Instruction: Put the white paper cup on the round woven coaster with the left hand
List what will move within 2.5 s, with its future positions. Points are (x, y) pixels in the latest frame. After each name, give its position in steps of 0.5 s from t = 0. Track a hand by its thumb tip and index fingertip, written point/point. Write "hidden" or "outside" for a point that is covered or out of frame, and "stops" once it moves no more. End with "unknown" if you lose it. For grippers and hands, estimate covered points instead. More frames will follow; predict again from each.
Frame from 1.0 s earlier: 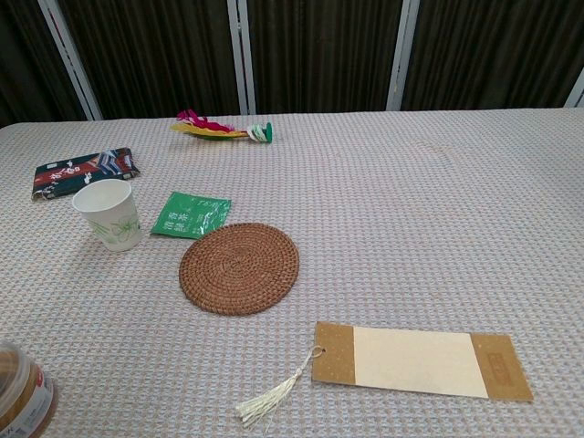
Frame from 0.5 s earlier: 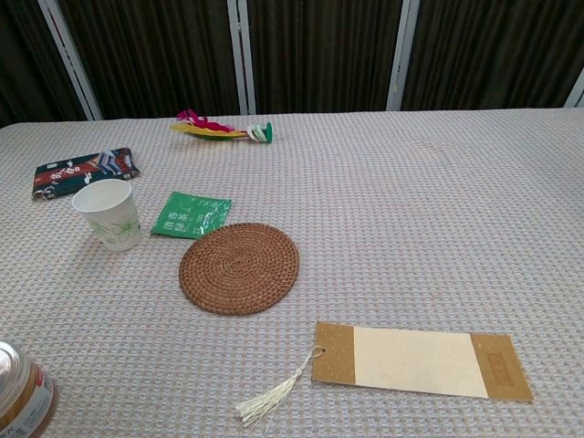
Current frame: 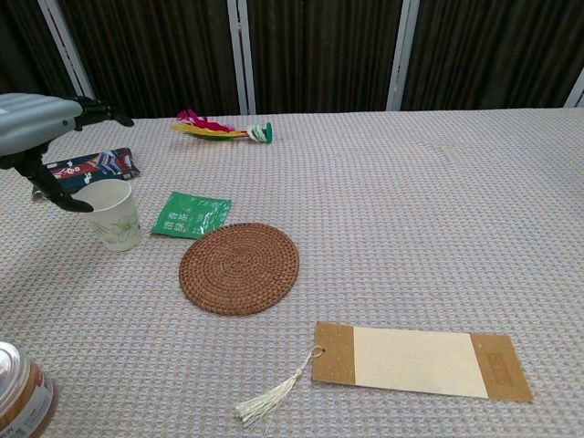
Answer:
white paper cup: (109, 214) (110, 215) (114, 212) (138, 199) (198, 214) (236, 232)
left robot hand: (92, 209)/(132, 124) (106, 230)/(140, 174) (113, 223)/(138, 179) (139, 204)/(164, 162) (199, 223)/(227, 172) (231, 246)/(272, 170)

